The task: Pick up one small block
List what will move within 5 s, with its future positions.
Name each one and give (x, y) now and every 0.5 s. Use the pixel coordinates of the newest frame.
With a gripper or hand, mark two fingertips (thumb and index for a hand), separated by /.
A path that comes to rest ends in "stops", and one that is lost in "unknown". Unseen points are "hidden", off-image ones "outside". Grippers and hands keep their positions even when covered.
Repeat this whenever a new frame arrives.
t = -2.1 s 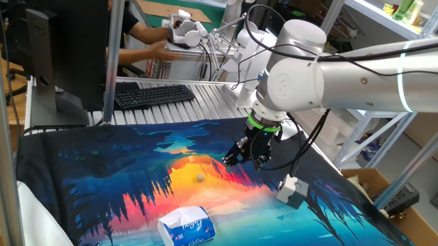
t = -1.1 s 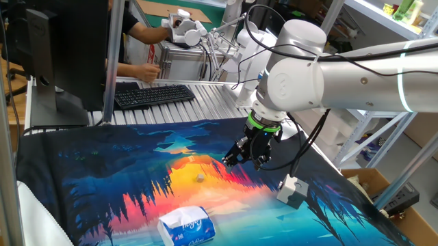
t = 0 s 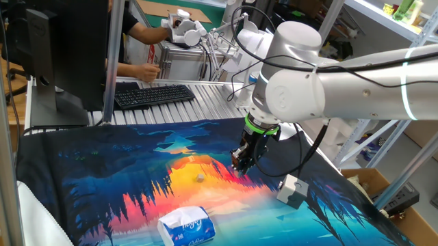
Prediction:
human hand on the right: (174, 28)/(179, 23) (173, 28)/(178, 23) (171, 29)/(176, 24) (168, 29)/(173, 24) (164, 29)/(169, 23) (162, 29)/(167, 23) (162, 29)/(167, 24) (162, 29)/(167, 24) (162, 28)/(167, 23) (162, 24)/(166, 18) (166, 14)/(171, 8)
gripper: (238, 175)/(242, 173) (239, 174)/(239, 174) (235, 174)/(235, 174) (228, 172)/(228, 172) (216, 166)/(216, 166) (212, 163)/(212, 163) stops

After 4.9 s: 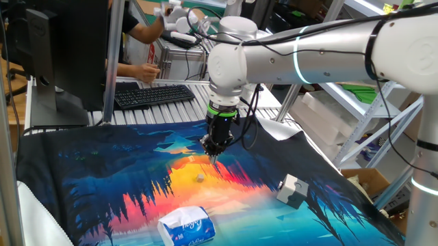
human hand on the right: (164, 17)/(168, 11) (169, 12)/(175, 6) (174, 9)/(179, 3) (176, 8)/(181, 2) (175, 8)/(180, 2) (173, 9)/(178, 2) (171, 11)/(176, 3) (170, 12)/(174, 4) (171, 15)/(176, 7) stops
gripper: (212, 162)/(212, 162) (213, 162)/(213, 162) (212, 162)/(212, 162) (212, 162)/(212, 162) (212, 163)/(212, 163) (207, 163)/(207, 163) (200, 163)/(200, 163) (199, 163)/(199, 163) (202, 167)/(202, 167) (204, 173)/(204, 173) (204, 173)/(204, 173)

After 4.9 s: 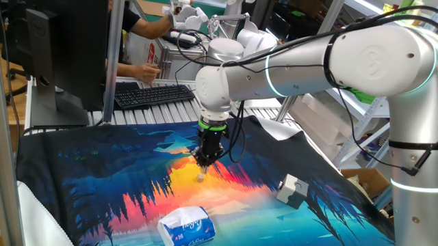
gripper: (204, 173)/(204, 173) (204, 173)/(205, 173) (198, 173)/(210, 172) (192, 176)/(213, 176) (192, 178)/(213, 179) (192, 177)/(213, 179) (192, 177)/(211, 180) (192, 178)/(208, 181) (193, 178)/(208, 180) (194, 177)/(208, 179) (198, 178)/(203, 179)

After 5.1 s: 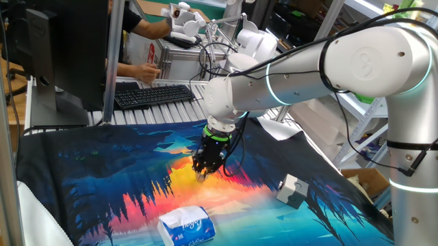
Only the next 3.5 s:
small grey block: (201, 178) (201, 177) (201, 173) (201, 170) stops
human hand on the right: (172, 21)/(177, 14) (172, 21)/(177, 13) (172, 18)/(177, 11) (172, 20)/(177, 12) (175, 33)/(180, 27) (178, 42)/(183, 35) (179, 49)/(183, 42) (177, 54)/(183, 47)
gripper: (199, 178)/(203, 178) (199, 177)/(203, 178) (199, 173)/(203, 173) (200, 170)/(204, 169) stops

